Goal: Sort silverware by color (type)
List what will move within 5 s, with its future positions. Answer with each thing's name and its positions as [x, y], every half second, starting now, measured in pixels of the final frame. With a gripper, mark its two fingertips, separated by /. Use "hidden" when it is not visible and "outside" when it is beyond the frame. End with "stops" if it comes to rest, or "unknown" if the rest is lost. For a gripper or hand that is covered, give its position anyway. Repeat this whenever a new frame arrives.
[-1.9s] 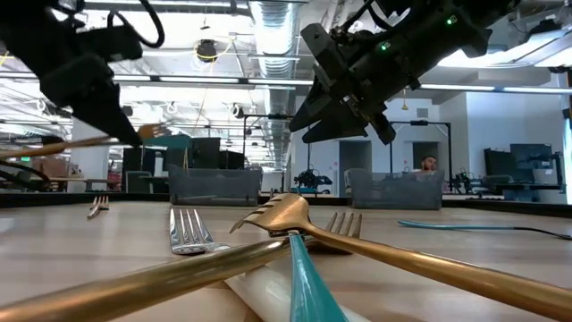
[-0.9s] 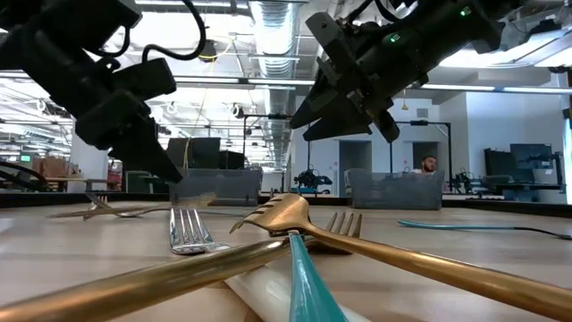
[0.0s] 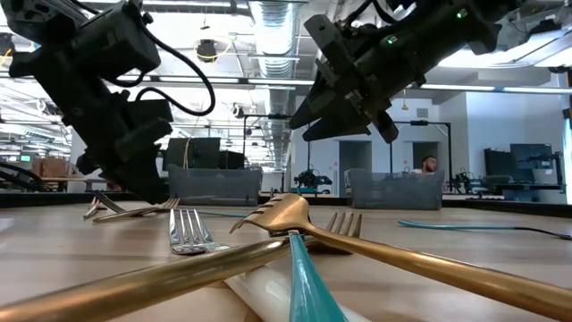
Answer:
gold fork: [139, 212] [139, 212] [106, 211] [73, 209] [54, 208] [54, 208] [54, 208] [54, 208] [54, 208] [58, 208] [66, 207]
teal-handled fork: [165, 210] [165, 210] [154, 211] [143, 212] [136, 212] stops
robot's left gripper: [156, 202]/[161, 202] [155, 203]/[160, 202] [153, 211]/[155, 211] [165, 182]/[165, 182] [80, 71]/[80, 71] outside outside [43, 141]/[44, 134] [91, 160]/[103, 165] [101, 195]/[110, 200] [94, 211]/[100, 214]
robot's right gripper: [291, 126]/[305, 138] [294, 130]/[307, 141] [294, 130]/[308, 142] [294, 130]/[308, 142] [294, 132]/[308, 143] [293, 130]/[307, 142] [291, 127]/[305, 140] [290, 126]/[304, 139] [290, 126]/[304, 139] [299, 133]/[313, 144] [299, 134]/[314, 145]

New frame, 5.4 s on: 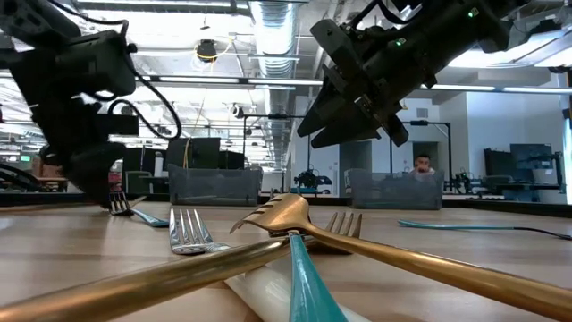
gold fork: [71, 206] [50, 175] [29, 145] [7, 115] hidden hidden hidden hidden hidden hidden hidden
teal-handled fork: [487, 228] [487, 228] [487, 228] [487, 228] [487, 228] [487, 228] [487, 228] [487, 228] [472, 218] [409, 170] [397, 174]
robot's left gripper: [107, 205]/[108, 205] [122, 96]/[122, 96] [25, 88]/[25, 88] outside [52, 97]/[52, 89] [115, 94]/[115, 91] [156, 108]/[156, 105] [172, 115]/[171, 114] [190, 123]/[190, 124] [209, 126]/[211, 126] [211, 131]/[213, 131]
robot's right gripper: [299, 133]/[313, 145] [302, 137]/[316, 147] [301, 137]/[315, 147] [292, 123]/[306, 136] [269, 98]/[282, 113] [311, 137]/[325, 146] [481, 201]/[486, 199] [517, 244]/[518, 239] [468, 218]/[468, 218] [404, 162]/[404, 162] [401, 178]/[401, 176]

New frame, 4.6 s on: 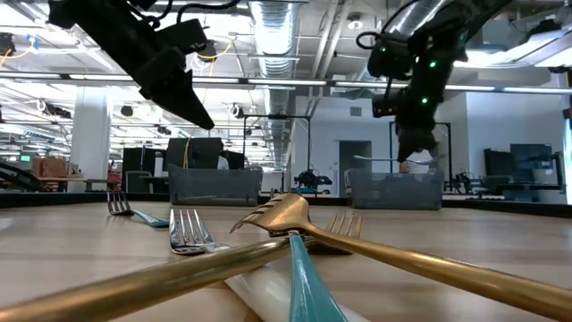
teal-handled fork: [136, 212] [136, 212] [137, 212] [138, 212] [139, 212] [141, 213] [228, 131] [236, 100] [238, 97] [257, 98] [366, 118]
teal-handled fork: [396, 160] [397, 178] [397, 186] [397, 193] [396, 199] stops
robot's left gripper: [210, 127]/[212, 127] [211, 131]/[213, 132] [148, 177]/[138, 177] [146, 188]/[125, 193] [140, 209]/[116, 215] [144, 218]/[142, 218] [245, 117]/[245, 117] [260, 67]/[260, 67] [260, 63]/[260, 62] [257, 74]/[257, 73] [236, 127]/[235, 127]
robot's right gripper: [400, 161]/[400, 160] [403, 183]/[403, 179] [377, 156]/[384, 153] [340, 140]/[346, 142] [311, 145]/[318, 149] [272, 103]/[278, 109] [264, 76]/[269, 83] [254, 46]/[266, 63] [259, 49]/[260, 52] [265, 54]/[265, 55] [346, 92]/[346, 92]

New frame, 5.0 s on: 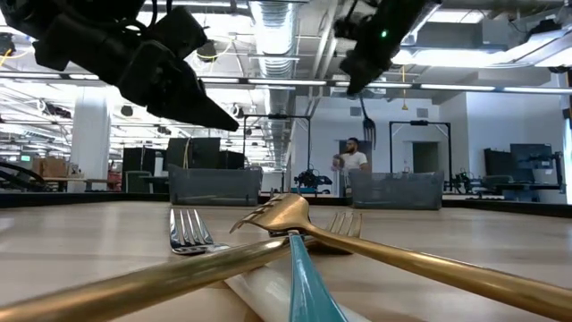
teal-handled fork: [366, 118] [368, 141] [369, 165] [371, 182] [371, 182] [371, 182] [371, 182] hidden hidden [371, 182] [371, 182]
gold fork: [183, 276] [183, 276] [183, 276] [183, 276] [183, 276] [183, 276] [183, 276] [183, 276] [213, 222] [243, 169] [237, 109]
gold fork: [407, 259] [407, 259] [407, 259] [407, 259] [407, 259] [407, 259] [407, 259] [407, 259] [310, 269] [213, 280] [174, 284]
white-handled fork: [250, 277] [250, 277] [250, 277] [250, 277] [250, 277] [250, 277] [250, 277] [250, 277] [261, 274] [271, 270] [275, 268]
teal-handled fork: [307, 281] [307, 281] [307, 281] [307, 281] [307, 281] [307, 281] [307, 281] [307, 281] [207, 284] [107, 287] [67, 288]
robot's left gripper: [236, 127]/[235, 127] [229, 138]/[228, 138] [227, 141]/[226, 141] [224, 146]/[223, 146] [231, 129]/[229, 126] [214, 114]/[207, 108] [213, 122]/[208, 117] [214, 131]/[210, 128] [213, 128]/[208, 125] [235, 94]/[226, 82] [248, 92]/[242, 76]
robot's right gripper: [346, 92]/[346, 92] [382, 139]/[382, 138] [381, 163]/[385, 158] [374, 113]/[380, 113] [400, 111]/[399, 119] [392, 133]/[381, 145] [366, 220]/[370, 235] [340, 222]/[344, 232] [342, 164]/[342, 164] [334, 79]/[334, 79] [308, 45]/[309, 46]

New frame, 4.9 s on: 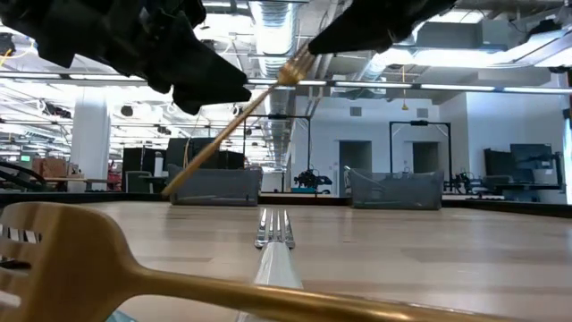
gold fork: [241, 118] [220, 73] [189, 50] [60, 20] [49, 25] [28, 80] [10, 122] [7, 115] [4, 114] hidden hidden
robot's left gripper: [247, 94]/[242, 80] [245, 85]/[239, 75] [216, 61]/[216, 61] [102, 8]/[102, 7] outside outside outside outside [79, 48]/[52, 28] outside outside
robot's right gripper: [312, 51]/[312, 52] [294, 17]/[294, 18] [291, 14]/[294, 22] [292, 35]/[298, 43] [298, 50]/[304, 58] [273, 64]/[280, 72] [258, 71]/[265, 80] [258, 72]/[265, 81] [255, 62]/[263, 73] [255, 59]/[262, 70] [253, 67]/[259, 81]

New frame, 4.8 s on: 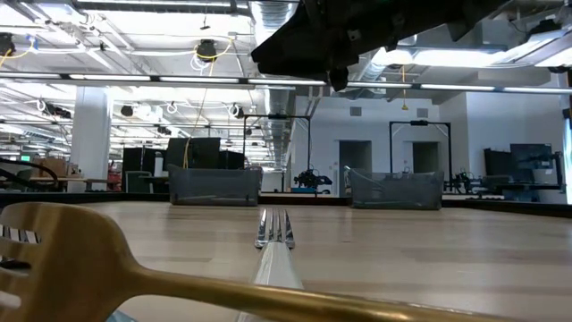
gold fork: [174, 284] [174, 284] [174, 284] [156, 298] stops
white-handled fork: [275, 268] [275, 268] [275, 268] [273, 265] [357, 262] [300, 166] [282, 102] [283, 102] [275, 106] [236, 123] hidden
robot's left gripper: outside [73, 101]/[44, 92] [164, 101]/[159, 96] [182, 109]/[179, 106] [205, 117]/[205, 115] [221, 116]/[221, 112] [258, 119]/[261, 114] [274, 92]/[281, 82] [284, 90]/[285, 89] [239, 121]/[239, 121] [227, 134]/[227, 135]
robot's right gripper: [255, 59]/[262, 70] [287, 105]/[290, 118] [280, 135]/[293, 158] [274, 218]/[286, 237] [269, 221]/[270, 223] [268, 111]/[268, 111] [267, 42]/[267, 42] [277, 50]/[277, 51] [276, 45]/[277, 46] [291, 53]/[300, 55] [300, 79]/[309, 81]

